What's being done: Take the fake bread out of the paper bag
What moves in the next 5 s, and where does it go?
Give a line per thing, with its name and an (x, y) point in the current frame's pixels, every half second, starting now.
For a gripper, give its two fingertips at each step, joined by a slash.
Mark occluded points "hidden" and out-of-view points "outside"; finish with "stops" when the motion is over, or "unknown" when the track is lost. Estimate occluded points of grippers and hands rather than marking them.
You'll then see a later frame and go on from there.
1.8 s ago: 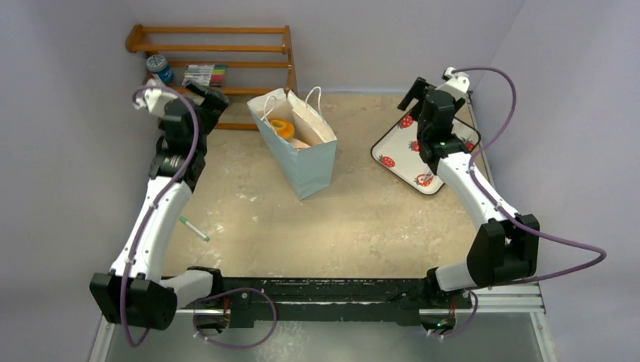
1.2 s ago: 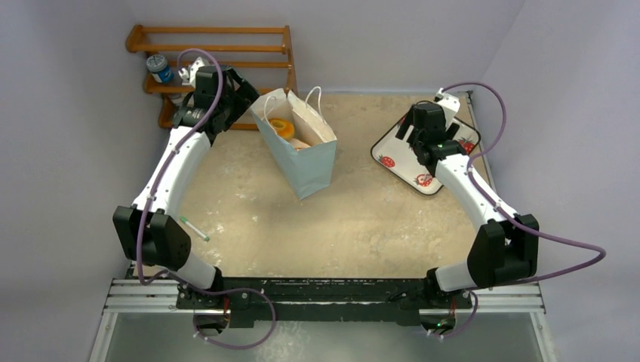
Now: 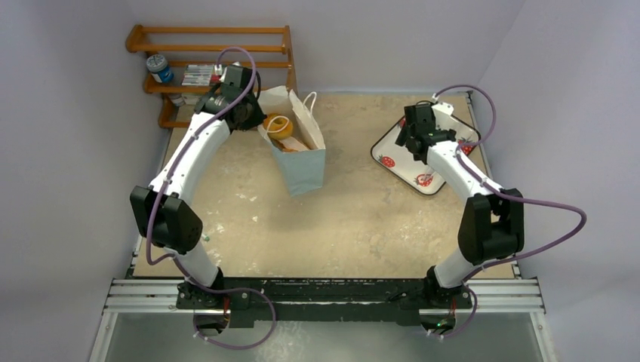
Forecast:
light blue paper bag: (295, 141) (270, 152) (250, 161) (244, 164) (238, 166) (238, 166) (239, 167) (237, 170) stops
metal tongs: hidden hidden (437, 152) (437, 152) (437, 152) (437, 152) (437, 152) (430, 153) (408, 159) (361, 176) (340, 190)
robot's left gripper: (259, 122)/(260, 121) (245, 96)/(246, 95) (265, 135)/(266, 135) (258, 134)/(259, 135) (255, 133)/(257, 133) (254, 131)/(255, 131) (255, 132)/(257, 132) (260, 143)/(266, 144) (253, 142)/(273, 141) (269, 143)/(289, 140) (286, 154)/(305, 150)
robot's right gripper: (410, 142)/(436, 153) (428, 153)/(452, 166) (427, 154)/(450, 165) (427, 158)/(445, 167) (430, 161)/(439, 166) (428, 159)/(444, 167) (436, 156)/(443, 159) (432, 162)/(436, 164) (405, 152)/(410, 154) (357, 177)/(363, 177) (331, 202)/(349, 198)

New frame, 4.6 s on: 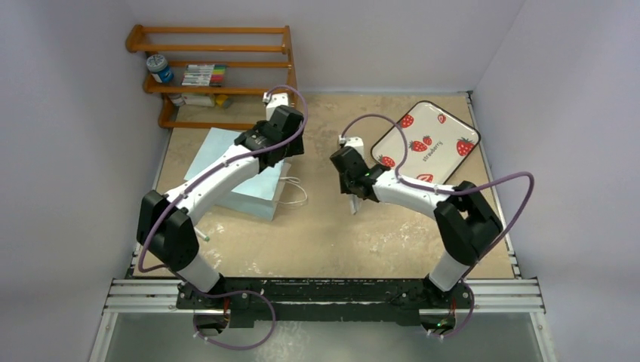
metal tongs: (349, 180) (337, 193) (336, 194) (336, 194) (338, 193) (344, 190) (344, 191) (345, 193) (346, 187) (349, 178) (353, 172)
robot's left gripper: (276, 147)/(295, 144) (287, 157)/(306, 153) (298, 160)/(314, 156) (307, 164)/(321, 162) (307, 169)/(320, 167) (312, 170)/(313, 170) (308, 167)/(322, 162) (320, 165)/(334, 160) (322, 168)/(323, 168) (321, 151)/(323, 150) (322, 151)/(325, 150)
robot's right gripper: (346, 184)/(353, 183) (331, 202)/(350, 198) (331, 190)/(350, 187) (336, 190)/(351, 189) (341, 189)/(351, 187) (350, 186)/(350, 186) (349, 187)/(349, 187) (350, 190)/(350, 190) (350, 186)/(350, 186) (372, 171)/(372, 171) (366, 172)/(366, 172)

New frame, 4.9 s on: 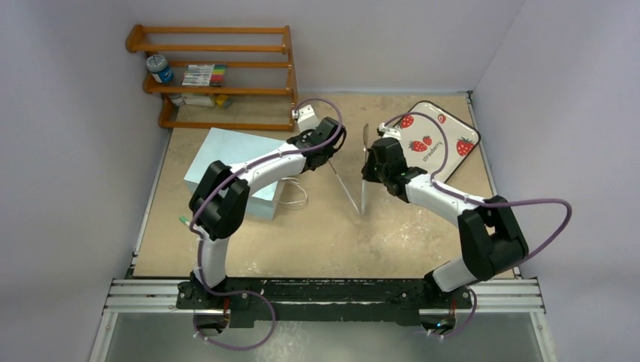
metal tongs: (352, 170) (357, 182) stops
robot's left gripper: (322, 149)/(323, 149) (321, 139)/(335, 133) (292, 123)/(309, 116) (280, 172)/(300, 172) (270, 181)/(289, 182) (267, 182)/(285, 181) (261, 179)/(279, 176) (260, 183)/(278, 181) (262, 188)/(280, 186) (251, 180)/(267, 177) (252, 171)/(257, 169)
robot's right gripper: (366, 170)/(366, 170) (369, 179)/(370, 179) (354, 175)/(374, 175) (349, 184)/(370, 183) (352, 190)/(373, 189) (351, 194)/(373, 193) (350, 193)/(372, 192) (349, 191)/(370, 190) (348, 190)/(370, 190) (349, 189)/(368, 188) (352, 188)/(363, 188)

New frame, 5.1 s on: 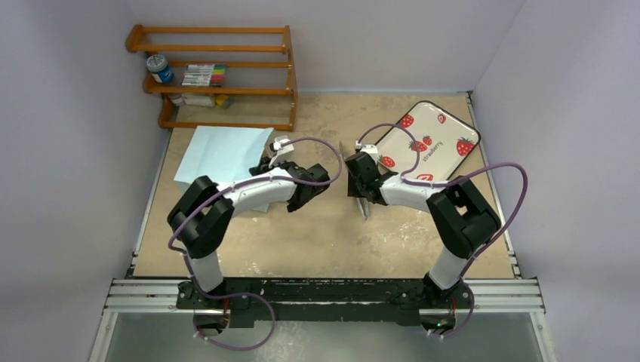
light blue paper bag: (226, 166) (232, 163) (233, 163) (233, 163) (233, 163) (231, 162) (229, 161) (241, 164) stops
metal tongs: (356, 180) (354, 174) (334, 190) (315, 203) (300, 200) (295, 197) (290, 195) (297, 198) (300, 200) (296, 195) (296, 190)
robot's left gripper: (251, 168)/(254, 167) (246, 163)/(249, 162) (251, 163)/(253, 163) (254, 164)/(255, 163) (253, 164)/(254, 164) (250, 163)/(251, 162) (248, 163)/(250, 162) (258, 161)/(259, 161) (261, 163)/(262, 162) stops
robot's right gripper: (353, 189)/(364, 189) (351, 186)/(361, 186) (333, 204)/(343, 202) (311, 216)/(321, 213) (295, 210)/(305, 207) (290, 206)/(300, 202) (285, 203)/(295, 200) (297, 207)/(306, 205) (298, 208)/(307, 207) (293, 204)/(303, 203) (293, 194)/(303, 193)

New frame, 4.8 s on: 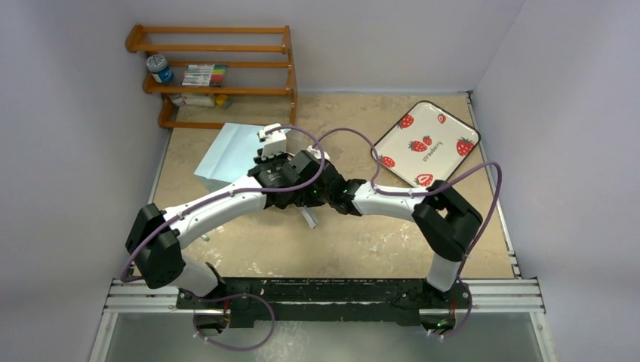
orange ring-shaped fake bread: hidden hidden hidden hidden hidden hidden hidden (349, 159) (402, 127) hidden hidden
metal tongs: (294, 190) (298, 190) (302, 194) (304, 198) (301, 197) (301, 197) (319, 202) (349, 196) (390, 155) (404, 145) (408, 142)
robot's left gripper: (263, 163)/(264, 163) (266, 164)/(268, 164) (270, 163)/(271, 162) (272, 162)/(273, 162) (274, 163)/(275, 163) (273, 163)/(274, 163) (269, 157)/(270, 156) (266, 155)/(267, 154) (265, 157)/(266, 157) (268, 154)/(270, 153) (271, 152)/(272, 152)
robot's right gripper: (293, 199)/(303, 198) (296, 196)/(305, 195) (308, 202)/(317, 201) (301, 210)/(310, 210) (294, 205)/(300, 205) (303, 207)/(305, 206) (318, 208)/(321, 208) (345, 211)/(350, 213) (378, 160)/(383, 164) (406, 142)/(410, 145) (399, 144)/(405, 150)

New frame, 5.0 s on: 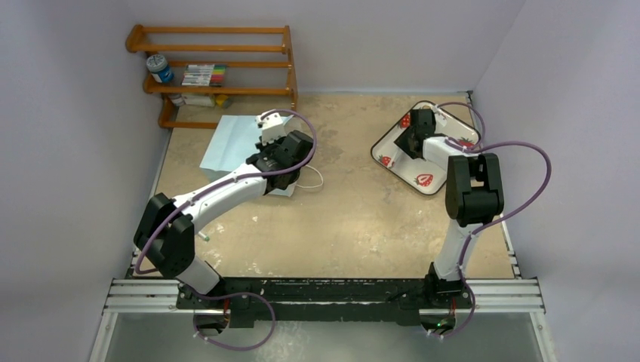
metal tongs: (408, 142) (410, 149) (415, 143) (418, 135) (421, 126) (424, 124) (427, 125) (428, 129) (393, 147) (350, 169) (327, 184)
robot's right gripper: (398, 144)/(405, 150) (399, 150)/(407, 156) (401, 145)/(409, 153) (402, 136)/(410, 144) (406, 130)/(414, 138) (410, 124)/(418, 133) (417, 125)/(425, 133) (421, 124)/(429, 132) (379, 149)/(388, 153) (347, 175)/(356, 177) (326, 191)/(334, 192)

